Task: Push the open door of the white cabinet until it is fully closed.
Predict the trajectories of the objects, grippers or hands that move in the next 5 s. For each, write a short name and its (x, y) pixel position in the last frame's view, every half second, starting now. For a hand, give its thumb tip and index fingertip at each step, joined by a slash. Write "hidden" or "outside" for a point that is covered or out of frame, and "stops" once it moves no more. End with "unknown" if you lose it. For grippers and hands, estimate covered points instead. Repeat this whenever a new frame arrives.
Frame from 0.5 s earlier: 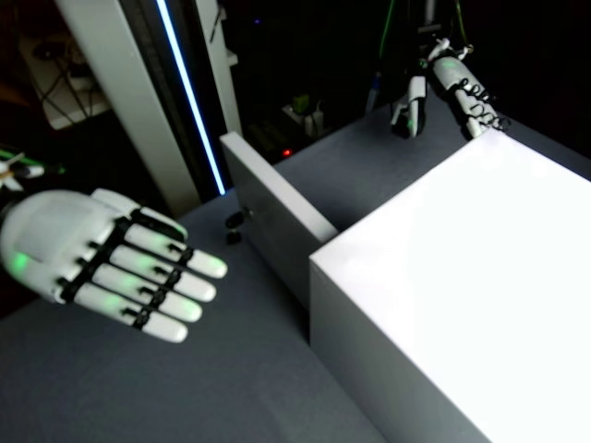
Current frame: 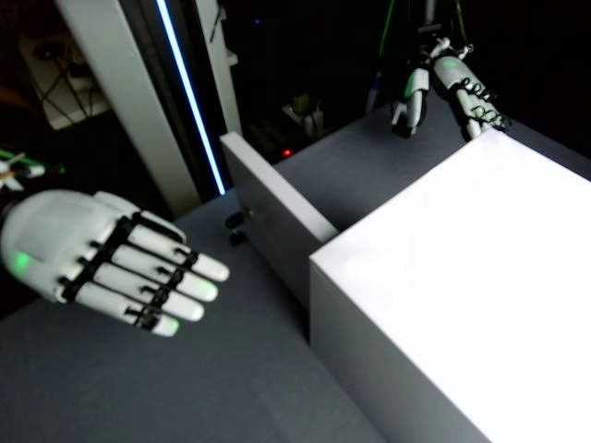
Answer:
white cabinet door: (276, 224) (276, 224) (276, 224) (307, 209) (332, 203) (347, 203) (362, 203) (391, 212) hidden hidden hidden
left robot hand: (184, 240)/(227, 274) (196, 224)/(242, 243) (209, 209)/(258, 212) (231, 202)/(278, 201) (259, 196)/(303, 193) (284, 190)/(325, 183) (309, 185)/(346, 174) (332, 186)/(368, 174) (342, 197)/(383, 185) (338, 184)/(383, 167) (292, 175)/(349, 160)
right robot hand: (412, 132)/(477, 139) (413, 132)/(481, 139) (414, 133)/(484, 139) (414, 133)/(487, 139) (416, 132)/(492, 137) (416, 131)/(494, 135) (416, 130)/(496, 134) stops

